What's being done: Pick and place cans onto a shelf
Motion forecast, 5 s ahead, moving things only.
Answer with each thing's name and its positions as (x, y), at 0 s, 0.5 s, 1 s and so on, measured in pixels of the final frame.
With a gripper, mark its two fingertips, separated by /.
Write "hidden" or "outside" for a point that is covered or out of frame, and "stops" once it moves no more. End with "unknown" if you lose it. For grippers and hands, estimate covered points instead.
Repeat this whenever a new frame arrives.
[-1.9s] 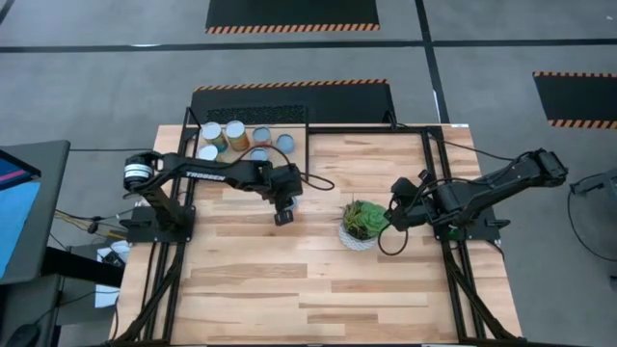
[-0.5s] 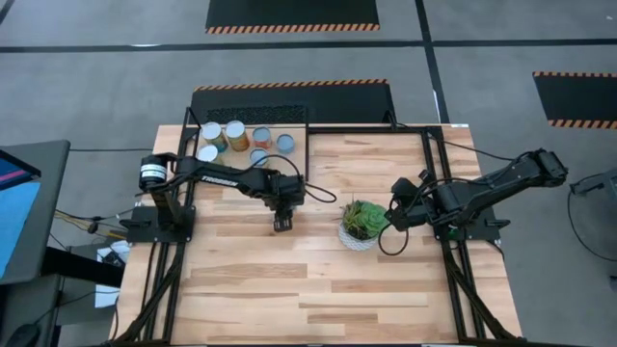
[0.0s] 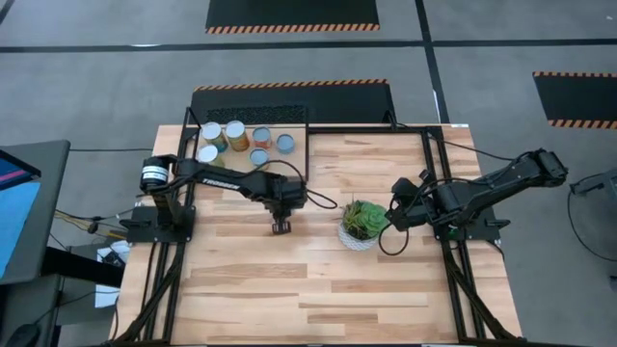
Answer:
small orange can with silver lid: (289, 202) hidden hidden hidden hidden (285, 163) stops
robot's left gripper: (288, 211)/(288, 212) (285, 192)/(285, 192) (287, 172)/(287, 172) (289, 170)/(290, 171) (287, 163)/(287, 167) (262, 169)/(263, 173) (257, 178)/(258, 182) (249, 176)/(249, 180) (242, 186)/(243, 189) (257, 197)/(257, 200) (258, 194)/(257, 197)
robot's right gripper: (393, 189)/(394, 188) (393, 190)/(394, 189) (393, 191)/(394, 190) (393, 192)/(394, 190) (393, 194)/(394, 193) (393, 194)/(394, 193) (394, 195)/(395, 194) (394, 196)/(395, 194) (383, 196)/(384, 195) (376, 219)/(376, 217) (381, 217)/(380, 215)

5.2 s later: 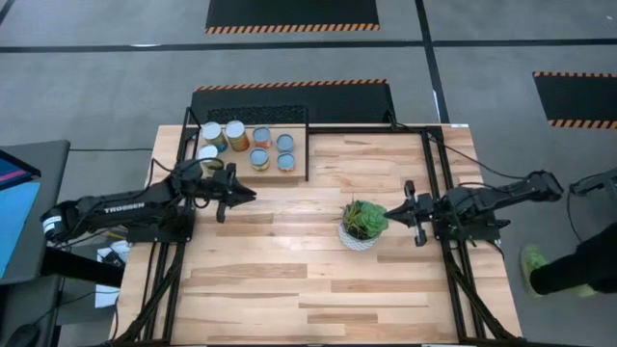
robot's left gripper: (257, 194)/(256, 197) (253, 194)/(252, 198) (250, 208)/(249, 211) (245, 217)/(244, 220) (243, 217)/(243, 221) (244, 214)/(243, 218) (244, 214)/(243, 218) (244, 214)/(243, 218) (244, 213)/(244, 216) stops
robot's right gripper: (384, 216)/(384, 214) (388, 208)/(388, 206) (387, 199)/(387, 198) stops

